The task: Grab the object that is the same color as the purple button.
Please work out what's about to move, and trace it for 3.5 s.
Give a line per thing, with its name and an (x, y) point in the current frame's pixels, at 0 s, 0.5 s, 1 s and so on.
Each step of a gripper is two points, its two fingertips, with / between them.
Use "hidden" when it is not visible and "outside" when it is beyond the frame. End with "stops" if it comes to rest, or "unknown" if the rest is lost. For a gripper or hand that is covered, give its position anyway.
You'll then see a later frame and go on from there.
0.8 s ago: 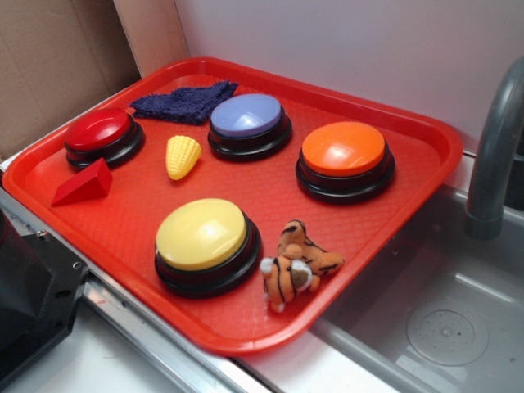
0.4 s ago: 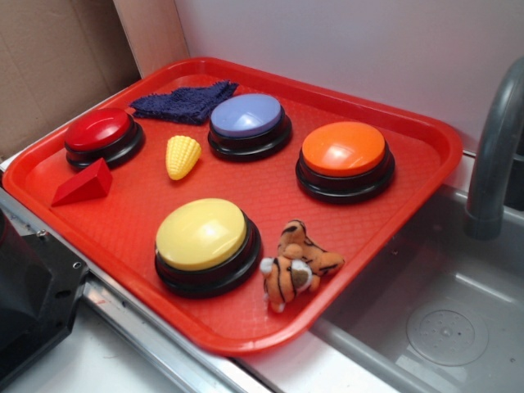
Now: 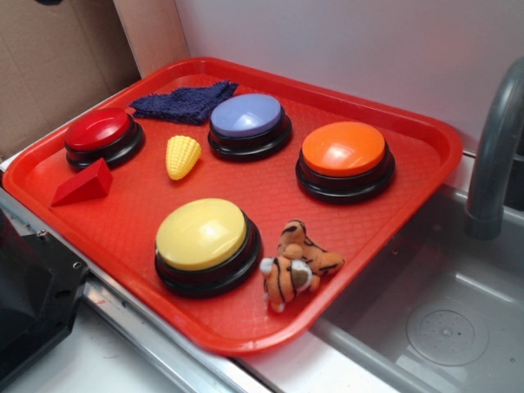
dark purple cloth: (183, 103) (183, 103) (183, 103) (183, 103) (184, 104) (184, 104) (146, 65) (98, 16)
robot's right gripper: outside (97, 8)/(113, 35) (147, 52)/(157, 83) (167, 71)/(174, 102) (189, 95)/(196, 121) (192, 110)/(199, 126) (158, 97)/(173, 110) (106, 7)/(127, 14)

